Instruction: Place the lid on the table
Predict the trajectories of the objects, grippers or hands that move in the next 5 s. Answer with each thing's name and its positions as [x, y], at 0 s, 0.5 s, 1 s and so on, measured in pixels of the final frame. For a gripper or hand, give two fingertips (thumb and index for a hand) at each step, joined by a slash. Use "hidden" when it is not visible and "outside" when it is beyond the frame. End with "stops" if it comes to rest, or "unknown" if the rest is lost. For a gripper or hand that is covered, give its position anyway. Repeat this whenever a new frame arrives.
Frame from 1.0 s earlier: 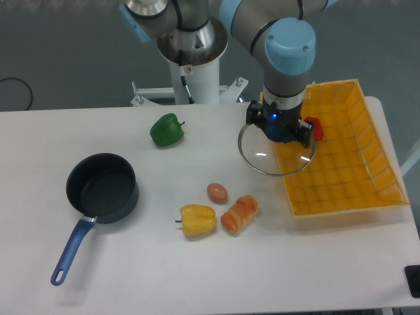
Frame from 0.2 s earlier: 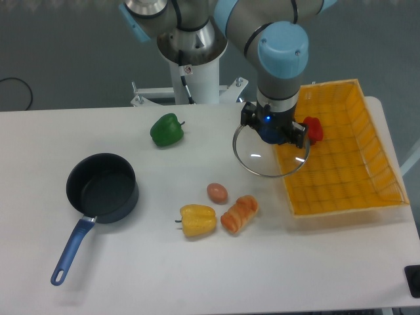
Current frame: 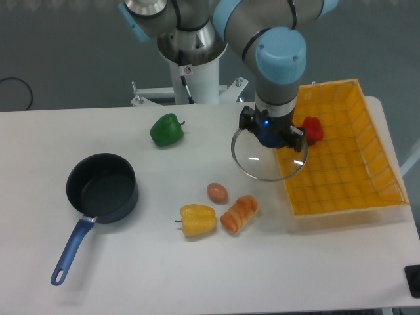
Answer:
glass lid with blue knob: [269, 152] [246, 163] [215, 163] [196, 161] [181, 159] [176, 157] [170, 157] [167, 159] [166, 164] [162, 170] [156, 174]
dark saucepan with blue handle: [98, 199] [98, 199] [98, 199] [98, 199] [98, 199] [98, 199] [98, 199] [98, 199] [98, 199] [95, 201] [91, 202]
gripper: [276, 148]/[260, 142] [258, 163]/[242, 157] [212, 165]/[197, 159] [192, 161]/[179, 154] [184, 163]/[171, 156] [179, 161]/[167, 154] [171, 160]/[160, 154] [166, 163]/[155, 156] [166, 169]/[155, 163] [162, 174]/[150, 168] [157, 181]/[145, 176]

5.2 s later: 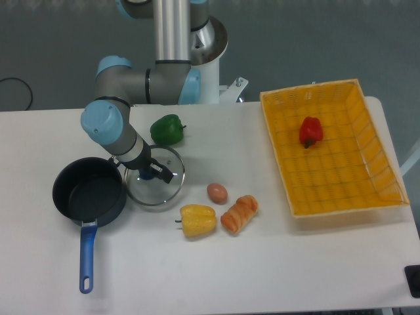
glass lid with blue knob: [154, 175] [158, 173] [158, 178] [157, 183] [156, 185] stops
dark saucepan with blue handle: [89, 203] [89, 203] [84, 204] [75, 207] stops
human hand: outside outside [67, 279]/[86, 286] [62, 285]/[74, 291] outside outside outside outside outside outside outside
gripper: [154, 182]/[142, 176] [158, 178]/[147, 172] [159, 186]/[147, 181] [159, 189]/[146, 183] [161, 190]/[146, 183] [164, 193]/[139, 181] [168, 191]/[139, 179] [201, 163]/[168, 155] [272, 144]/[236, 136] [302, 150]/[272, 130] [307, 157]/[284, 131]

